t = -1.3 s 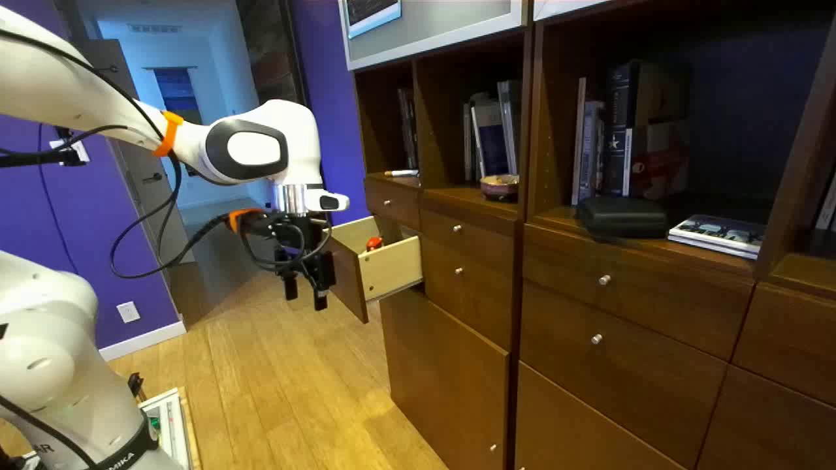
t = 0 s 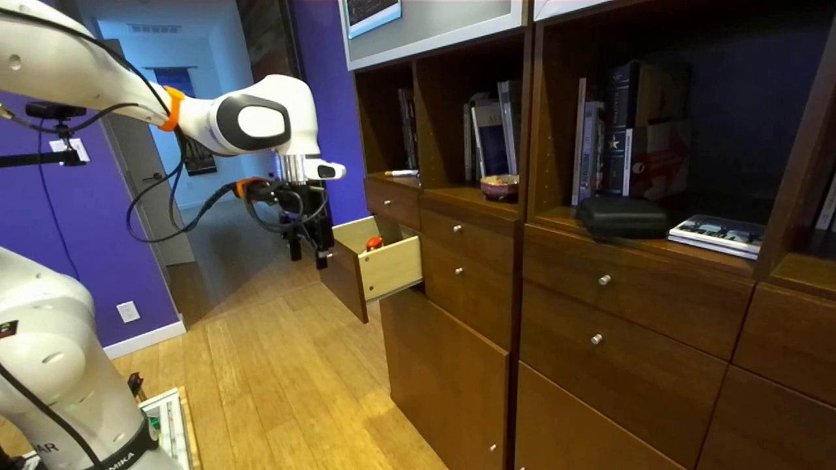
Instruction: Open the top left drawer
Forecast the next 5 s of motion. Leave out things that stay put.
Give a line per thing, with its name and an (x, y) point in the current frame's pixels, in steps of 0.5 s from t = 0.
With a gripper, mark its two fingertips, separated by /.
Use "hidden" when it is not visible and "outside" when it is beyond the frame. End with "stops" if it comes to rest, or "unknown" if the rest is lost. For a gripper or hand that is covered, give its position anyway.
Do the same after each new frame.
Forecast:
gripper: (323, 268)/(300, 261) (322, 228)/(308, 221) (345, 215)/(333, 208) (355, 212)/(344, 206) (357, 211)/(346, 205) (360, 209)/(349, 202) (374, 206)/(362, 201) (382, 206)/(370, 201) (385, 209)/(378, 206) (390, 205)/(382, 203) (389, 204)/(385, 203)

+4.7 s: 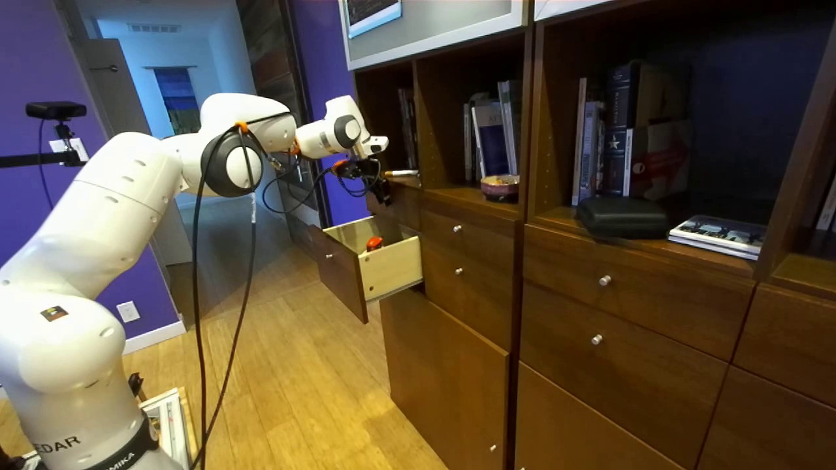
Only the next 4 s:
shallow dark wooden drawer: (392, 202) (392, 202) (388, 206) (381, 209) (371, 214) (363, 217) stops
gripper: (389, 204)/(383, 202) (389, 204)/(387, 203) (381, 205)/(379, 205) (365, 209)/(363, 208) (343, 214)/(341, 214) (323, 219)/(322, 218) (316, 216)/(313, 214) (308, 198)/(300, 193) (319, 174)/(311, 168)

